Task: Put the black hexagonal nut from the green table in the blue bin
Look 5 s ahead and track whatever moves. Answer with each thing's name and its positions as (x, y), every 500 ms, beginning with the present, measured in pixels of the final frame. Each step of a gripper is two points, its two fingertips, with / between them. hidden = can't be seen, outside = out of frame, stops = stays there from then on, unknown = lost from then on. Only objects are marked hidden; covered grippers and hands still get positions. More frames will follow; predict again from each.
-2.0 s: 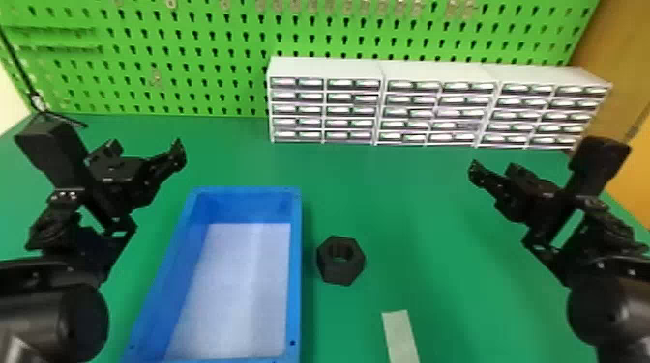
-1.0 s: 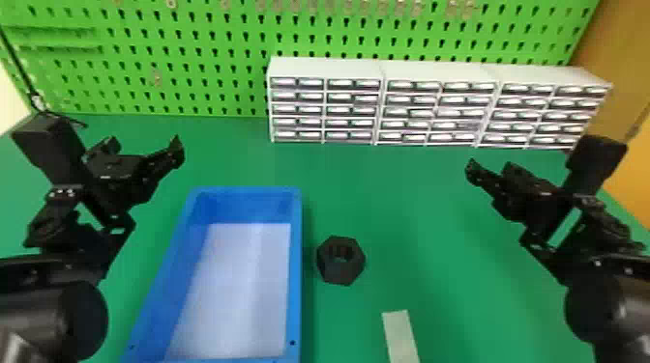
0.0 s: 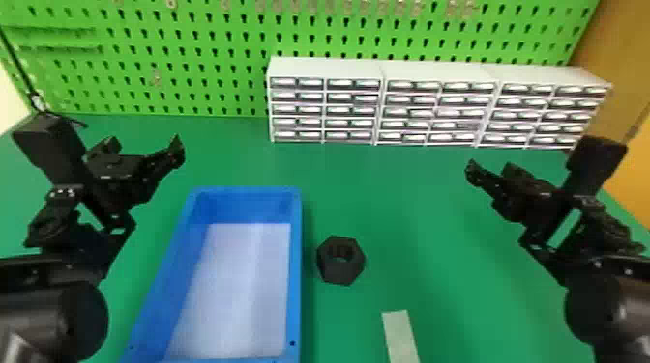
robot's right gripper: (469, 162)/(501, 165) (467, 162)/(498, 165) (449, 171)/(480, 174) (434, 203)/(465, 203) (419, 246)/(451, 244) (415, 260)/(447, 254) (411, 259)/(443, 252) (404, 259)/(436, 251) (400, 261)/(431, 251) stops

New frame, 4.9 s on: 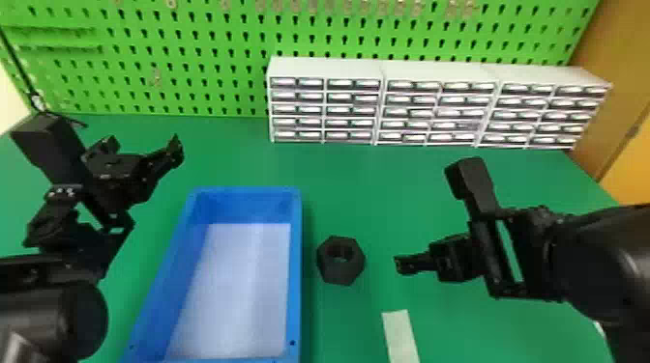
robot's right gripper: (396, 263)/(427, 252) (394, 262)/(424, 251) (392, 264)/(422, 252) (392, 263)/(422, 252) (396, 253)/(426, 243) (383, 255)/(413, 246) (371, 239)/(400, 230) (354, 240)/(381, 231) (350, 239)/(376, 229) (341, 241)/(366, 230) (338, 248)/(363, 236)

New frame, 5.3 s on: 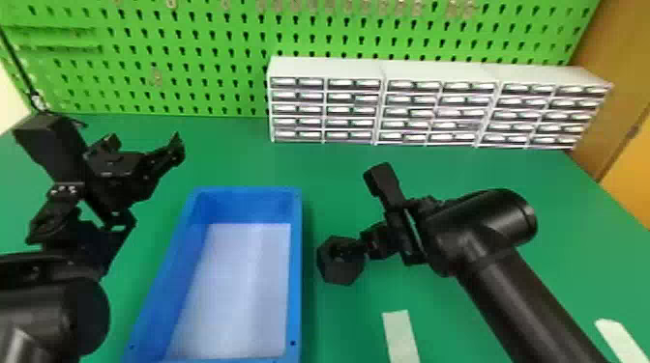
black hexagonal nut: (340, 261) (340, 261) (342, 263) (345, 264) (347, 260) (350, 252) (377, 223) (417, 184) (419, 138) (369, 117) (303, 141)
robot's left gripper: (114, 135)/(175, 134) (114, 135)/(175, 134) (115, 136)/(175, 135) (115, 136)/(175, 135) (115, 136)/(175, 135) (114, 137)/(175, 136) (113, 138)/(174, 136) (112, 141)/(172, 139) (108, 142)/(168, 140) stops
robot's right gripper: (339, 250)/(363, 238) (339, 253)/(363, 240) (341, 258)/(364, 245) (343, 258)/(361, 248) (345, 257)/(357, 250) (349, 251)/(360, 244) (372, 228)/(380, 225) (425, 177)/(434, 175) (433, 131)/(442, 131) (376, 106)/(386, 105) (309, 136)/(318, 133)

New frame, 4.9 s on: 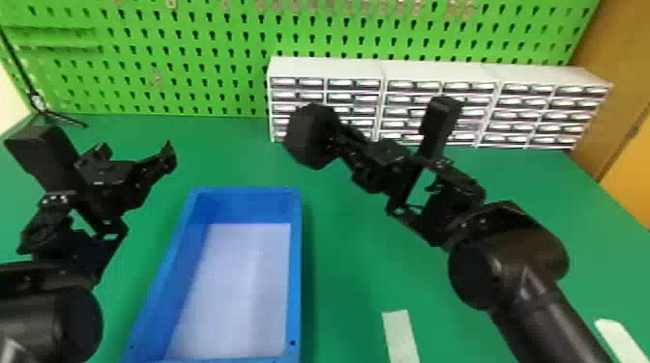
black hexagonal nut: (313, 136) (266, 163) (231, 188) (226, 193) (242, 238) (266, 238) (266, 241) (267, 244) stops
robot's right gripper: (321, 129)/(330, 126) (274, 155)/(284, 151) (240, 177)/(250, 173) (235, 183)/(244, 177) (231, 192)/(254, 180) (230, 194)/(254, 181) (248, 194)/(272, 182) (298, 171)/(324, 161) (370, 161)/(397, 156) (425, 167)/(453, 167) (450, 172)/(480, 173)

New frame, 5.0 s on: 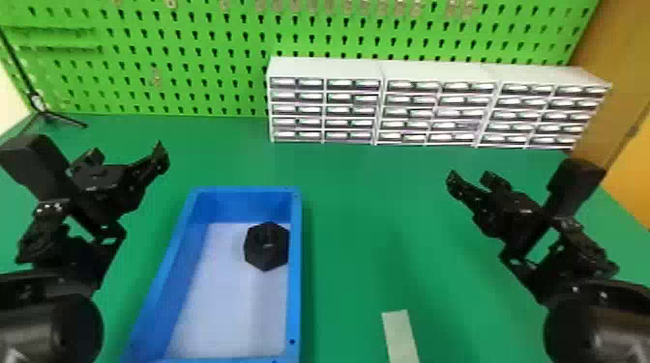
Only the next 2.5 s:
robot's right gripper: (450, 172)/(480, 173) (459, 175)/(489, 177) (476, 177)/(505, 181) stops

